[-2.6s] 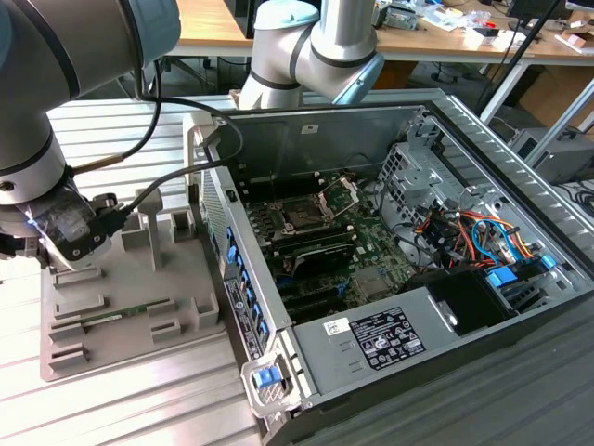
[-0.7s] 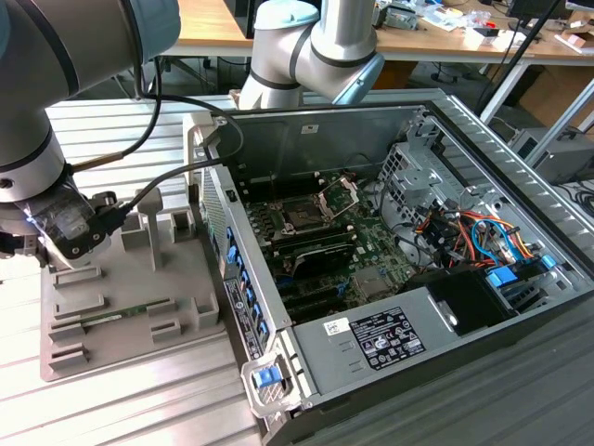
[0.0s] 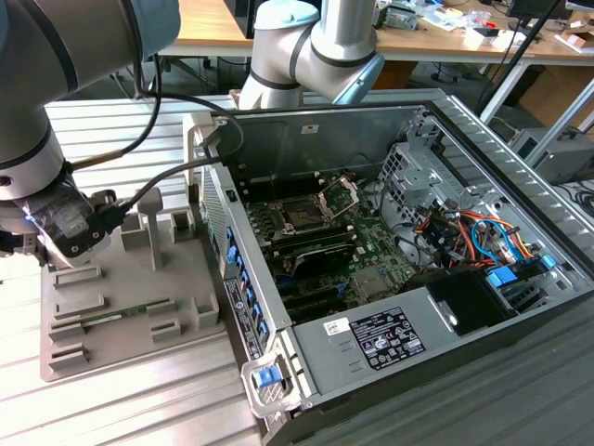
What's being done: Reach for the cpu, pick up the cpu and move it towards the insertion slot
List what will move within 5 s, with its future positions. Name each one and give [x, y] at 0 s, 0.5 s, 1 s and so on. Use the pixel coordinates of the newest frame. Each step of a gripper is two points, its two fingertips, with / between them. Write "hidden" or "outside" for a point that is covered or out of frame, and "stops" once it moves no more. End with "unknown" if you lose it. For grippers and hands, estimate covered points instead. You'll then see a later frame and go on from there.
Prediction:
silver square CPU: [70, 249] [70, 248] [69, 251] [69, 259] [69, 266] [69, 272] [68, 279] stops
gripper: [85, 245]/[44, 254] [85, 245]/[44, 254] [85, 247]/[44, 256] [86, 254]/[44, 263] [87, 263]/[45, 273] [87, 269]/[44, 279] [88, 274]/[44, 284] [88, 280]/[44, 290] [88, 276]/[44, 286] stops

